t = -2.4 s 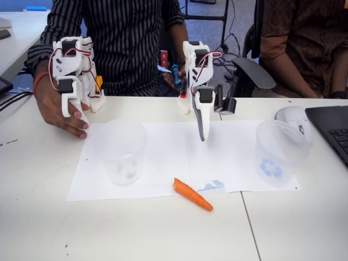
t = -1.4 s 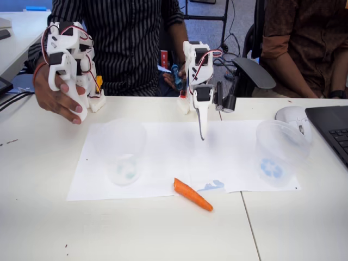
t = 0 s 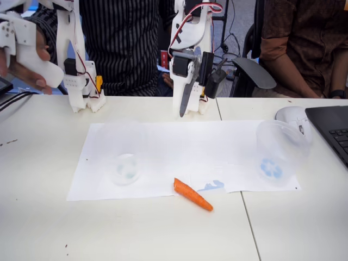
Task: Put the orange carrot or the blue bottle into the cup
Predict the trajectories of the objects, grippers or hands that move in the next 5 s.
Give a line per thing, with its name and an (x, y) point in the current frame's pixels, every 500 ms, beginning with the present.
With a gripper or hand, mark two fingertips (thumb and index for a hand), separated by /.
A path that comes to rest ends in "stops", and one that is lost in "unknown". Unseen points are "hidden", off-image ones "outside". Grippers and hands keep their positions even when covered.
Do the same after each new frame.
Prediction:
robot gripper: (177, 119)/(181, 117) (178, 136)/(189, 128) (175, 157)/(190, 141) (171, 171)/(184, 154) (170, 183)/(182, 165) (173, 191)/(184, 170) (175, 198)/(186, 176) (174, 204)/(185, 179) (173, 207)/(184, 182) (169, 207)/(181, 182) (167, 206)/(179, 182)
hand on the left: (49, 58)/(4, 76) (51, 71)/(3, 84) (44, 89)/(1, 103) (43, 105)/(3, 121) (43, 116)/(4, 137) (46, 122)/(2, 148) (48, 127)/(1, 159) (47, 131)/(2, 157) (46, 134)/(3, 155) (44, 134)/(2, 155) (43, 134)/(2, 155)
hand on the right: outside outside outside outside outside outside (308, 132)/(292, 128) (333, 133)/(325, 136) (347, 134)/(344, 142) (347, 125)/(347, 133) (347, 121)/(347, 129)

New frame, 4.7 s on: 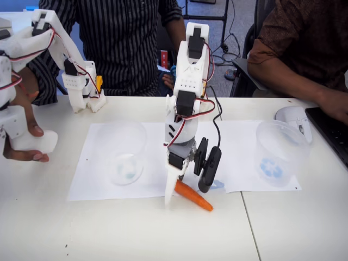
orange carrot: (192, 194) (192, 194) (192, 194) (193, 194) (194, 192) (196, 190) (197, 187) (199, 181) (200, 156) (185, 114) (142, 93)
robot gripper: (167, 207)/(179, 182) (169, 207)/(181, 182) (173, 208)/(185, 182) (173, 206)/(184, 182) (175, 199)/(184, 180) (177, 193)/(184, 179) (179, 187)/(185, 176) (181, 180)/(186, 169) (179, 158)/(185, 147) (165, 115)/(173, 108) (127, 90)/(137, 87)
hand on the left: (43, 134)/(2, 155) (44, 134)/(2, 155) (46, 134)/(3, 155) (44, 133)/(3, 155) (44, 133)/(9, 157) (44, 133)/(15, 158) (42, 121)/(14, 144) (36, 95)/(11, 114) (30, 62)/(22, 82) (26, 38)/(15, 54) outside
hand on the right: (347, 121)/(347, 129) (347, 121)/(347, 129) (347, 122)/(347, 130) (347, 122)/(347, 131) (347, 122)/(347, 131) (347, 123)/(347, 131) (347, 123)/(347, 131) (338, 124)/(333, 130) (309, 129)/(292, 127) stops

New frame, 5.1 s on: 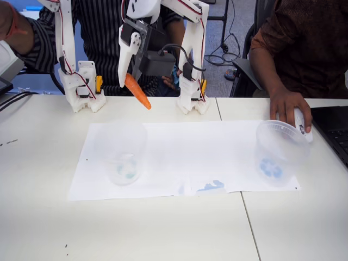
orange carrot: (136, 90) (126, 109) (126, 118) (126, 127) (126, 129) (121, 155) (120, 161) stops
robot gripper: (122, 87)/(132, 84) (111, 101)/(123, 98) (111, 110)/(122, 107) (110, 119)/(122, 116) (109, 122)/(121, 119) (104, 125)/(120, 123) (102, 126)/(120, 123) (107, 108)/(120, 108) (115, 79)/(121, 83) (181, 54)/(184, 55) (186, 76)/(194, 69)
hand on the left: outside outside outside outside outside outside outside outside outside (54, 5)/(47, 11) (60, 26)/(34, 13)
hand on the right: (308, 132)/(291, 129) (306, 133)/(289, 128) (311, 123)/(312, 119) (316, 113)/(336, 111) (337, 128)/(336, 130) (341, 131)/(335, 135) (341, 132)/(335, 135) (332, 124)/(337, 127) (316, 111)/(339, 114) (307, 130)/(290, 127) (307, 129)/(290, 127)

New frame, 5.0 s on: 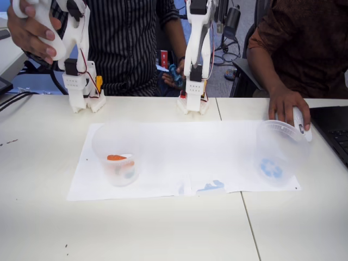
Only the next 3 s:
small blue bottle: (175, 76) (175, 76) (175, 76) (175, 76) (154, 63) (100, 30) (58, 3)
robot gripper: (186, 76)/(194, 69) (188, 99)/(192, 102) (190, 127)/(191, 130) (194, 140)/(195, 141) (200, 144)/(200, 145) stops
hand on the left: (60, 26)/(34, 13) (67, 62)/(45, 54) (74, 90)/(55, 89) (81, 103)/(65, 105) (85, 109)/(72, 112) (86, 111)/(72, 113) (86, 112)/(71, 114)
middle hand: (178, 70)/(176, 86) (178, 71)/(176, 87) (177, 71)/(176, 88) (177, 72)/(176, 88) (156, 60)/(154, 75) (101, 30)/(99, 44) (58, 5)/(55, 18)

